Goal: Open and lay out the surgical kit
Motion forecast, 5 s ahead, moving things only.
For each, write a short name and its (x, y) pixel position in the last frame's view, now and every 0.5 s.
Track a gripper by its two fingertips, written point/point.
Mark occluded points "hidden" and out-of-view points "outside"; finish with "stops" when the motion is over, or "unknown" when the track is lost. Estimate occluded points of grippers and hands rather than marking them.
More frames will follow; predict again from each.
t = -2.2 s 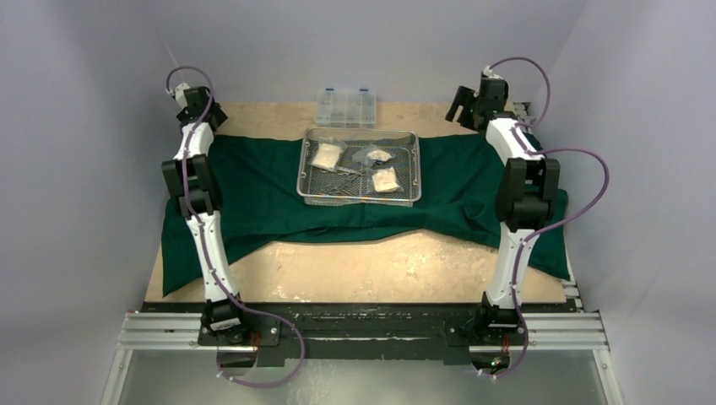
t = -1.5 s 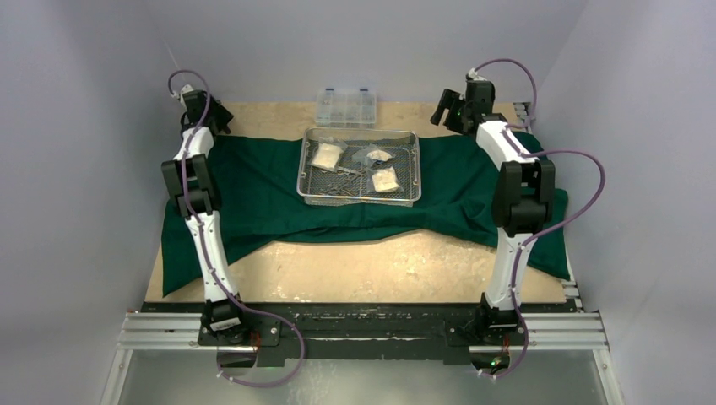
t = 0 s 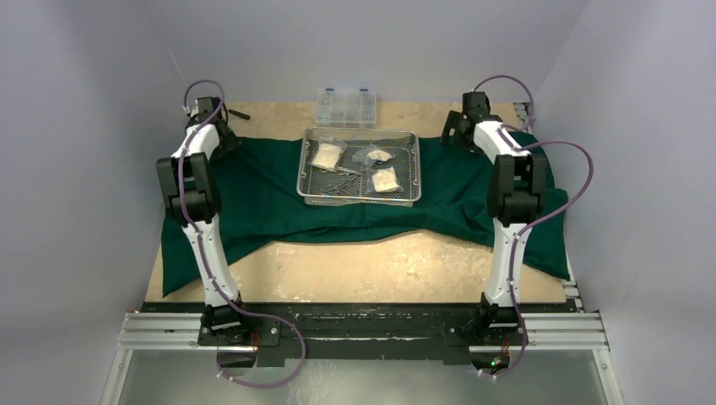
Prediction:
robot's left gripper: (213, 162)/(231, 152) (212, 154)/(227, 144) (210, 146)/(224, 136) (215, 137)/(229, 127) (208, 145)/(224, 132) (185, 223)/(202, 205) (181, 271)/(197, 246) (188, 278)/(198, 252) (194, 269)/(196, 264) (160, 257)/(161, 257) (160, 265)/(160, 264)
robot's right gripper: (446, 144)/(471, 152) (446, 143)/(470, 149) (445, 132)/(466, 139) (441, 121)/(463, 130) (457, 128)/(480, 140) (496, 179)/(514, 196) (489, 188)/(506, 204) (489, 190)/(506, 206) (491, 187)/(508, 203) (509, 202)/(524, 220) (515, 242)/(523, 257)

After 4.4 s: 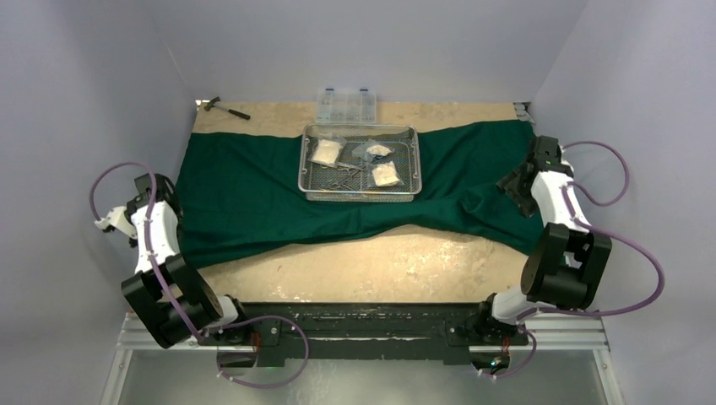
green surgical drape: (361, 194) (361, 197) (361, 198) (362, 199) (363, 204) (365, 214) (366, 223) stops
robot's left gripper: (166, 258)/(166, 257) (159, 264)/(159, 264) (162, 265)/(162, 264) (163, 264)/(163, 263) (164, 265)/(164, 264) (165, 284)/(166, 283) (174, 298)/(174, 297) (155, 282)/(159, 261) (171, 243)/(182, 221) (218, 179)/(231, 164) (255, 152)/(264, 144)
robot's right gripper: (505, 195)/(520, 212) (514, 240)/(522, 255) (521, 249)/(527, 264) (518, 259)/(519, 262) (531, 268)/(531, 268) (546, 290)/(546, 290) (559, 293)/(558, 293) (559, 279)/(557, 295) (531, 233)/(536, 249) (479, 157)/(493, 171) (447, 146)/(459, 154)

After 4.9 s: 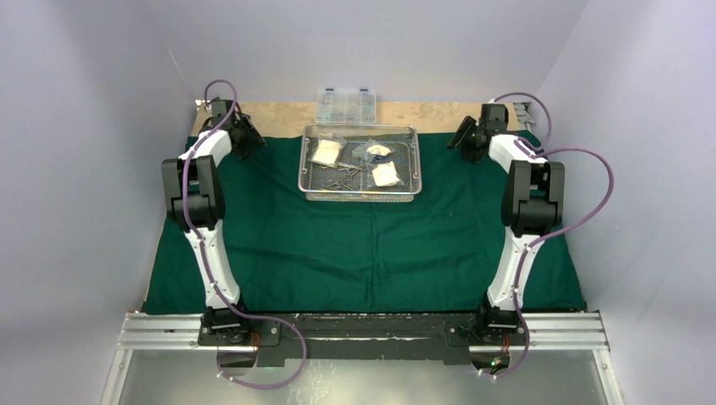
robot's left gripper: (253, 152)/(264, 144) (269, 140)/(280, 130) (299, 151)/(312, 143) (303, 155)/(307, 153) (304, 149)/(307, 148) (305, 145)/(308, 143) (304, 143)/(310, 139) (277, 137)/(293, 129) (237, 192)/(251, 182) (235, 180)/(248, 170) (228, 176)/(242, 166)
robot's right gripper: (448, 147)/(461, 156) (432, 136)/(448, 148) (410, 154)/(424, 159) (416, 161)/(416, 161) (416, 156)/(416, 156) (416, 151)/(416, 151) (410, 146)/(419, 149) (430, 131)/(451, 141) (457, 173)/(476, 185) (455, 173)/(473, 185) (460, 172)/(478, 184)

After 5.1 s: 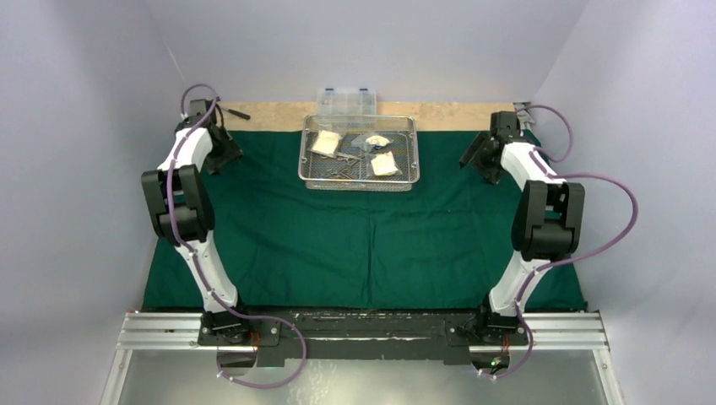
robot's left gripper: (222, 171)/(237, 161) (190, 202)/(195, 197) (183, 260)/(187, 253) (182, 284)/(184, 277) (170, 293)/(171, 287) (169, 247)/(174, 232) (205, 214)/(215, 199) (207, 220)/(218, 206) (199, 194)/(211, 182) (209, 162)/(231, 143) (223, 133)/(246, 116)
robot's right gripper: (464, 167)/(482, 179) (477, 184)/(487, 192) (480, 191)/(488, 200) (486, 194)/(494, 203) (494, 196)/(502, 206) (509, 201)/(517, 212) (508, 233)/(515, 245) (517, 240)/(523, 252) (527, 206)/(535, 219) (497, 126)/(522, 146) (469, 123)/(490, 135)

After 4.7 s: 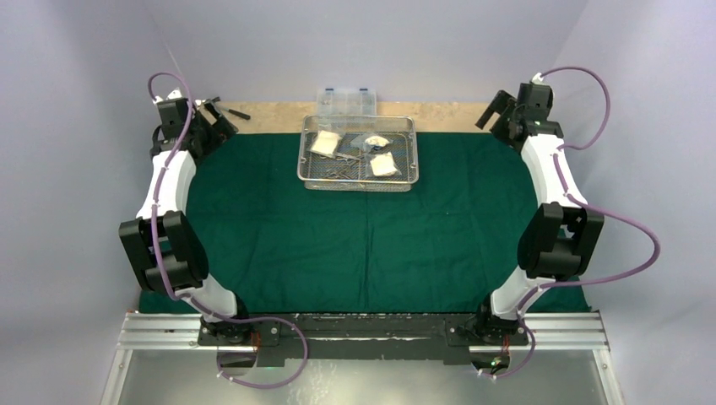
square white gauze packet: (384, 164) (384, 164) (384, 164) (384, 164) (384, 164) (384, 164) (384, 164) (393, 148) (444, 191) (489, 245) (497, 263)
robot's left gripper: (213, 148)/(236, 129) (240, 120)/(264, 106) (283, 140)/(305, 132) (289, 160)/(308, 154) (285, 158)/(305, 151) (280, 149)/(302, 143) (277, 150)/(300, 144) (276, 148)/(299, 143) (273, 119)/(297, 114) (273, 130)/(297, 125) (270, 135)/(294, 130)
robot's right gripper: (482, 124)/(508, 141) (454, 126)/(474, 136) (426, 137)/(446, 143) (411, 159)/(429, 162) (397, 156)/(415, 156) (379, 156)/(397, 154) (385, 164)/(390, 163) (392, 144)/(392, 144) (454, 197)/(454, 197) (496, 248)/(496, 248) (496, 259)/(505, 279)

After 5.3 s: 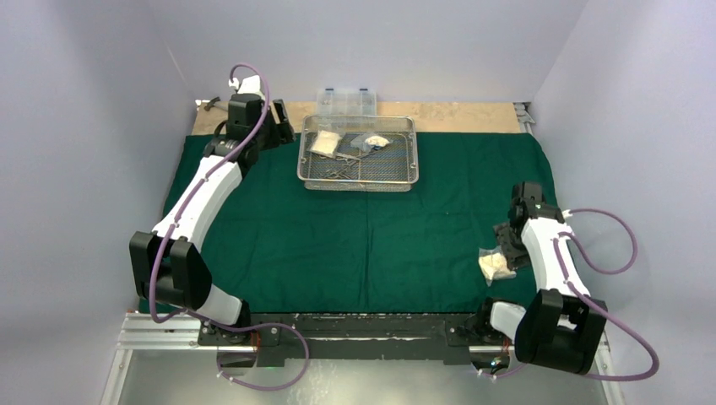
clear bag of cotton: (371, 142) (371, 142) (371, 142) (371, 142) (370, 142) (367, 139) (376, 108) (429, 179) (442, 229) (450, 251) (455, 265)
robot's right gripper: (502, 244)/(511, 266) (476, 177)/(492, 199) (399, 128)/(412, 141) (382, 140)/(390, 151) (374, 140)/(380, 148) (375, 140)/(375, 140) (384, 107)/(384, 107) (442, 177)/(442, 177) (452, 244)/(452, 244) (463, 264)/(463, 264) (461, 242)/(479, 249)

